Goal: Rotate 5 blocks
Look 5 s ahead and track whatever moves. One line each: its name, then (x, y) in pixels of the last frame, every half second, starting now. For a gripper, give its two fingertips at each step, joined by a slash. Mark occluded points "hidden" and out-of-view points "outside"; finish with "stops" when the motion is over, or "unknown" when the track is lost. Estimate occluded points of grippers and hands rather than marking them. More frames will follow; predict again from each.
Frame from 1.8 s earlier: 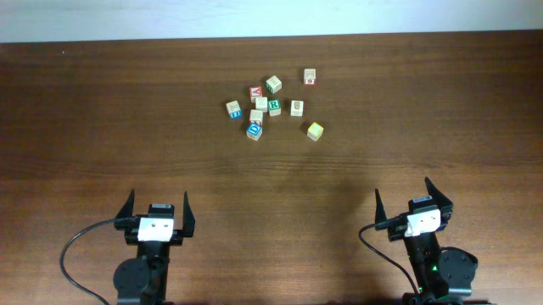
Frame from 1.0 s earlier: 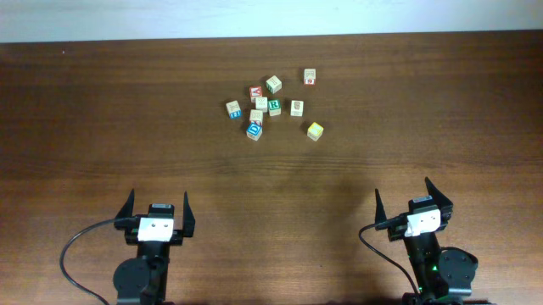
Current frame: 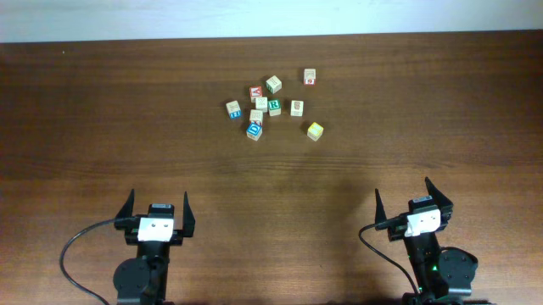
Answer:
robot's left gripper: (135, 191)/(183, 194) (135, 191)/(183, 194) (135, 191)/(183, 194) (149, 185)/(197, 195) (157, 178)/(204, 194) (160, 141)/(207, 161) (177, 96)/(217, 111) (186, 83)/(223, 94) (183, 82)/(220, 91) (169, 91)/(212, 90) (171, 95)/(212, 95)
robot's right gripper: (378, 190)/(424, 178) (378, 190)/(424, 178) (378, 190)/(424, 178) (376, 191)/(421, 178) (380, 190)/(429, 172) (372, 169)/(415, 147) (371, 139)/(409, 126) (352, 107)/(381, 107) (309, 106)/(339, 100) (301, 101)/(324, 95) (306, 126)/(325, 121)

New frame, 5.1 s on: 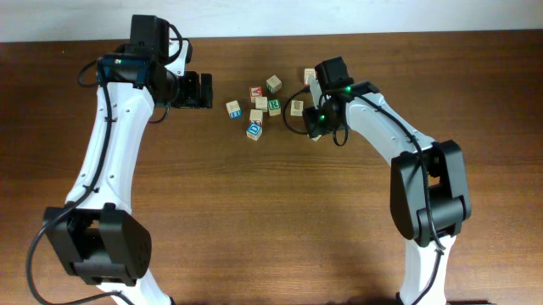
yellow-topped block: (315, 131) hidden hidden hidden (327, 146) (332, 166) (332, 177) stops
robot's right gripper: (308, 128)/(325, 123) (313, 134)/(323, 132) (320, 151)/(332, 150) (315, 158)/(334, 157) (321, 145)/(332, 144) (328, 170)/(337, 170) (323, 181)/(342, 180) (287, 117)/(308, 117) (288, 92)/(316, 93) (289, 99)/(309, 101) (293, 106)/(305, 108)

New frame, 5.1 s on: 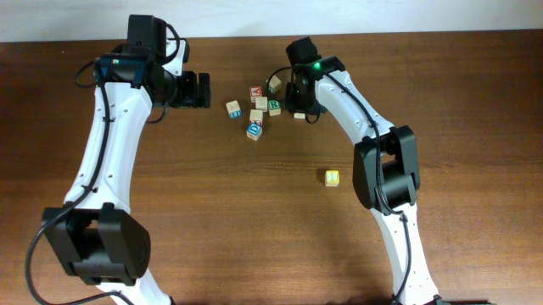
cream picture block: (300, 111) (305, 133) (305, 158) (310, 171) stops
green R block: (274, 108) (274, 108) (274, 108) (274, 108) (274, 108) (275, 108) (276, 108) (278, 107) (280, 107) (283, 106) (289, 115)
robot's right gripper: (295, 108)/(304, 108) (300, 132)/(308, 132) (296, 160)/(306, 158) (303, 172)/(316, 169) (301, 160)/(315, 157) (268, 91)/(285, 90) (268, 103)/(282, 102) (276, 111)/(290, 109) (277, 103)/(290, 100) (277, 101)/(288, 99) (283, 112)/(293, 111)

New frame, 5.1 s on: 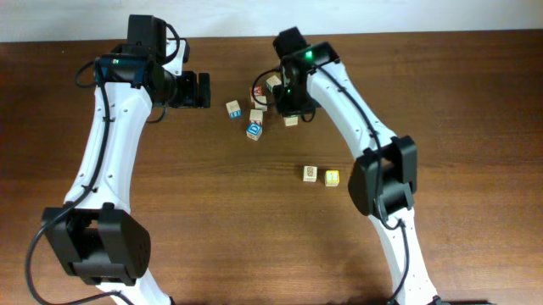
green R block: (290, 118) (297, 144) (292, 172) (287, 177) (286, 181) stops
blue D block: (255, 131) (255, 131) (255, 131) (255, 131) (255, 131) (254, 131) (254, 132) (256, 139) (261, 159) (263, 165) (265, 172)
robot's right gripper: (284, 111)/(293, 110) (287, 145)/(297, 143) (284, 167)/(294, 165) (278, 171)/(291, 169) (267, 141)/(280, 140) (246, 121)/(262, 124) (246, 121)/(262, 125) (254, 129)/(262, 131) (260, 159)/(269, 160) (258, 173)/(274, 173) (254, 111)/(272, 113)

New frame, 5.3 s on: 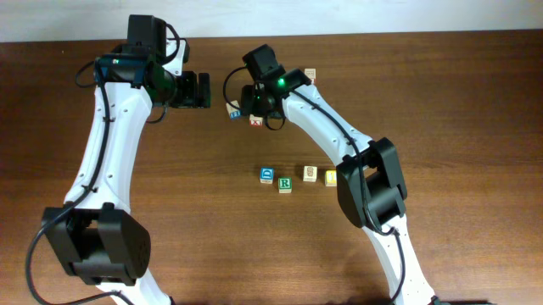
cream block with red side: (256, 118) (256, 118) (255, 124) (245, 161) (249, 175) stops
robot's left gripper: (169, 95)/(210, 94) (169, 95)/(210, 94) (169, 95)/(210, 94) (169, 95)/(210, 94) (169, 95)/(210, 94) (169, 95)/(210, 94) (174, 95)/(205, 94) (154, 92)/(180, 84) (142, 91)/(175, 80) stops
robot's right gripper: (245, 106)/(264, 108) (248, 110)/(263, 111) (251, 115)/(260, 116) (241, 157)/(250, 158) (239, 167)/(258, 169) (263, 122)/(282, 126) (362, 72)/(385, 78) (341, 129)/(350, 130) (295, 181)/(295, 181) (287, 194)/(287, 194) (286, 194)/(286, 194)

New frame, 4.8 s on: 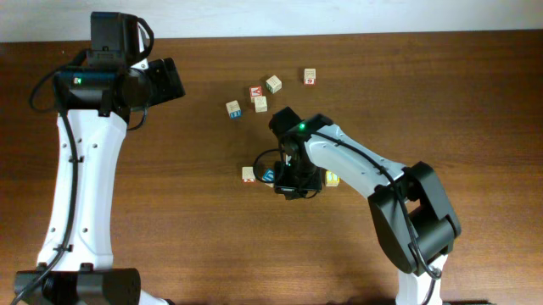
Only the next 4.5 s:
green R block: hidden hidden hidden (283, 175) (278, 175) (272, 175) hidden hidden hidden hidden
robot's right gripper: (287, 198)/(287, 198) (283, 189)/(283, 189) (278, 181)/(278, 181) (297, 169)/(297, 169) (292, 174)/(293, 174) (280, 179)/(280, 179) (273, 163)/(273, 163) (257, 191)/(257, 191) (258, 191)/(259, 191) (257, 186)/(257, 186)

